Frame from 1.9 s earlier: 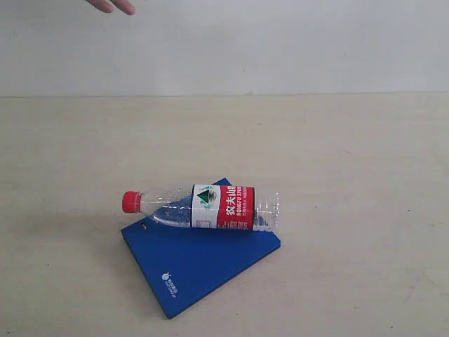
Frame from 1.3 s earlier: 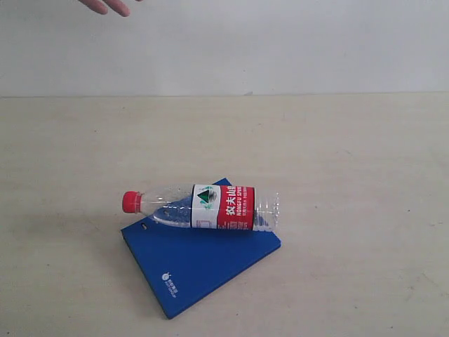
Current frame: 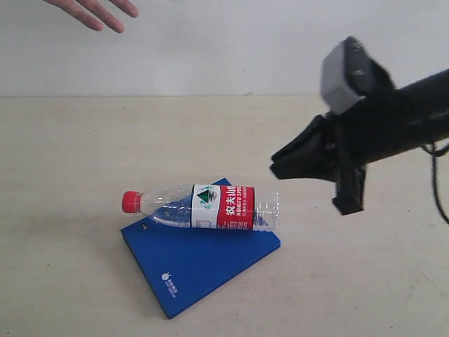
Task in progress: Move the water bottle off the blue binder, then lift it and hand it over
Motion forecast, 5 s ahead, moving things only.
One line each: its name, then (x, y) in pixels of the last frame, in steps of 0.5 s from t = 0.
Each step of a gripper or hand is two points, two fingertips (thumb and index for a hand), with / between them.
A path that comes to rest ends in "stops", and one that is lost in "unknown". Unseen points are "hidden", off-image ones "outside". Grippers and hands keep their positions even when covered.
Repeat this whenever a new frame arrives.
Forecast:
clear water bottle with red cap and label: (205, 207) (205, 207) (205, 207) (205, 208) (215, 182) (272, 116) (321, 109) (379, 98) (398, 150) (398, 192) (403, 201)
human hand: (92, 0)/(137, 14) (91, 0)/(135, 12) (90, 0)/(135, 8) (90, 0)/(135, 3) (90, 0)/(135, 0) outside (98, 0)/(144, 0) (87, 0)/(131, 0) (83, 0)/(127, 0) (81, 0)/(126, 0) (79, 0)/(123, 0)
robot's right gripper: (268, 173)/(268, 167) (185, 188)/(181, 151) (177, 210)/(175, 177) (182, 223)/(180, 195) (178, 204)/(182, 177) (244, 79)/(260, 67) (291, 100)/(308, 89) (357, 87)/(387, 81) (367, 100)/(399, 84) (364, 179)/(393, 163) (366, 163)/(396, 150)

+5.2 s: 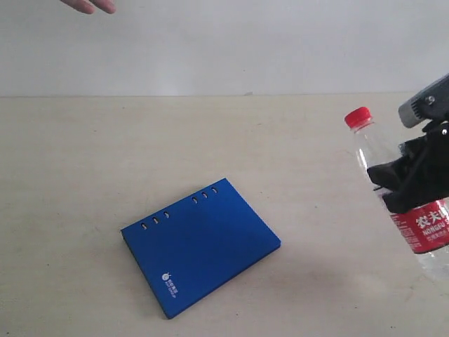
clear water bottle with red cap and label: (406, 198) (445, 204) hidden (417, 133) (389, 133) (365, 140) (358, 158) (353, 170) (381, 127) (411, 94) (425, 122)
human hand: (77, 0)/(122, 0) (77, 0)/(122, 0) (68, 0)/(112, 0) (64, 0)/(108, 0) (60, 0)/(105, 0) (59, 0)/(104, 0) (63, 0)/(107, 0) (63, 0)/(108, 0) (61, 0)/(105, 0) (59, 0)/(103, 0) (57, 0)/(101, 2)
robot's right gripper: (369, 174)/(397, 154) (416, 215)/(416, 176) outside (415, 103)/outside (362, 127)/(394, 118) (347, 120)/(377, 110) (328, 132)/(355, 119) (320, 155)/(343, 140) (359, 106)/(386, 100) (391, 65)/(420, 59) (439, 47)/outside

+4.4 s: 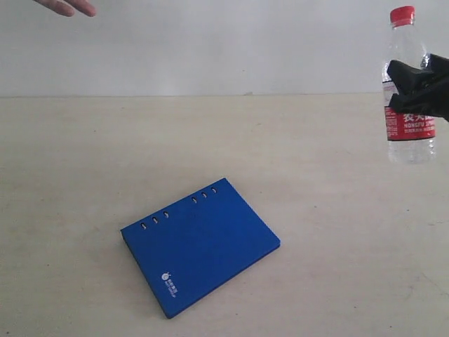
clear water bottle with red cap and label: (408, 88) (422, 117) (437, 145) (445, 167) (424, 159) (403, 152) (406, 179) (409, 200) (415, 211) (417, 218) (422, 218)
human hand: (59, 0)/(103, 0) (57, 0)/(102, 1) (55, 0)/(100, 3) (53, 0)/(98, 3) (49, 0)/(94, 2) (46, 0)/(91, 1) (44, 0)/(89, 8) (44, 0)/(89, 10) (47, 0)/(92, 3) (53, 0)/(98, 4) (47, 0)/(92, 8)
robot's right gripper: (389, 70)/(418, 65) (431, 30)/outside (412, 158)/outside (422, 151)/outside (394, 132)/(425, 127) (377, 130)/(405, 124) (378, 150)/(405, 143) (375, 173)/(401, 163) (376, 180)/(403, 170) (382, 200)/(412, 187) (389, 218)/(426, 194)

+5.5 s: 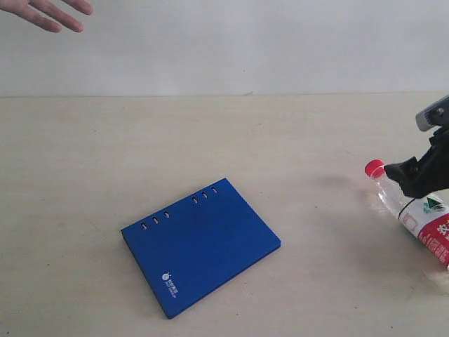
clear water bottle with red cap and label: (422, 218) (422, 218) (423, 218) (428, 214) (408, 175) (362, 120) (347, 116) (351, 118) stops
human hand: (46, 0)/(91, 12) (41, 0)/(85, 14) (38, 0)/(83, 13) (39, 0)/(84, 13) (39, 0)/(84, 13) (39, 0)/(84, 14) (42, 0)/(87, 14) (44, 0)/(89, 13) (56, 0)/(101, 6) (53, 0)/(98, 11) (47, 0)/(92, 7)
robot's right gripper: (386, 174)/(426, 149) (373, 146)/(411, 130) (353, 172)/(388, 158) (366, 176)/(384, 169) (370, 127)/(385, 121) (363, 70)/(379, 63) (364, 57)/(396, 50) outside (307, 148)/(307, 147) (388, 103)/(388, 103) (432, 86)/(433, 86)

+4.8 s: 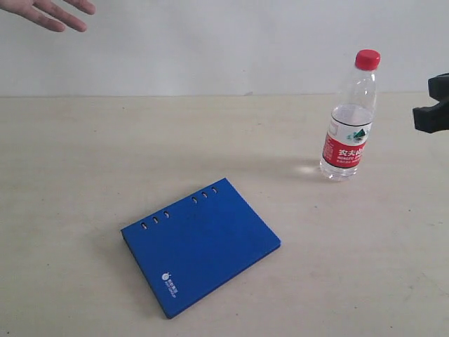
human hand: (49, 0)/(94, 11) (45, 0)/(90, 1) (48, 0)/(93, 0) (47, 0)/(92, 0) outside outside outside outside outside outside outside
robot's left gripper: outside outside outside outside (53, 158)/(55, 157) (129, 192)/(130, 192) (121, 190)/(142, 190) (145, 217)/(161, 211) (149, 228)/(163, 221) (147, 226)/(159, 221) (145, 225)/(158, 220)
robot's right gripper: (433, 86)/(433, 86) (432, 86)/(432, 86) (431, 86)/(431, 86) (389, 98)/(389, 98) (281, 188)/(281, 188) (250, 248)/(250, 248) (246, 259)/(246, 259) (245, 263)/(245, 263) (241, 265)/(241, 265) (241, 274)/(242, 274) (229, 271)/(230, 271)

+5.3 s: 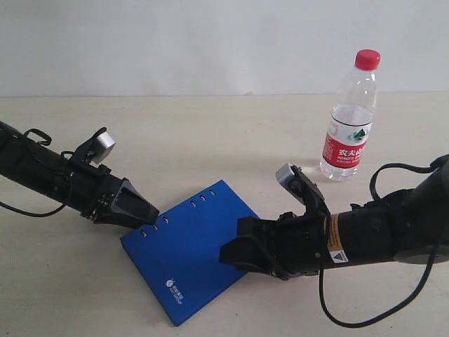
blue binder: (201, 250) (201, 250) (201, 250) (201, 250) (201, 250) (201, 250) (197, 248) (183, 238) (167, 227) (164, 224) (167, 223)
robot's left gripper: (145, 226)/(158, 221) (145, 228)/(157, 223) (145, 228)/(157, 223) (145, 228)/(157, 224) (146, 230)/(154, 228) (147, 205)/(155, 203) (145, 193)/(153, 192) (145, 194)/(153, 193) (144, 198)/(152, 197) (143, 203)/(150, 202) (146, 201)/(153, 199)
robot's right gripper: (219, 256)/(233, 263) (202, 265)/(216, 275) (218, 289)/(234, 303) (225, 250)/(239, 266) (225, 264)/(238, 285) (232, 283)/(245, 286) (214, 274)/(252, 290) (189, 235)/(221, 248) (176, 224)/(209, 233) (177, 202)/(192, 206) (178, 183)/(192, 189)

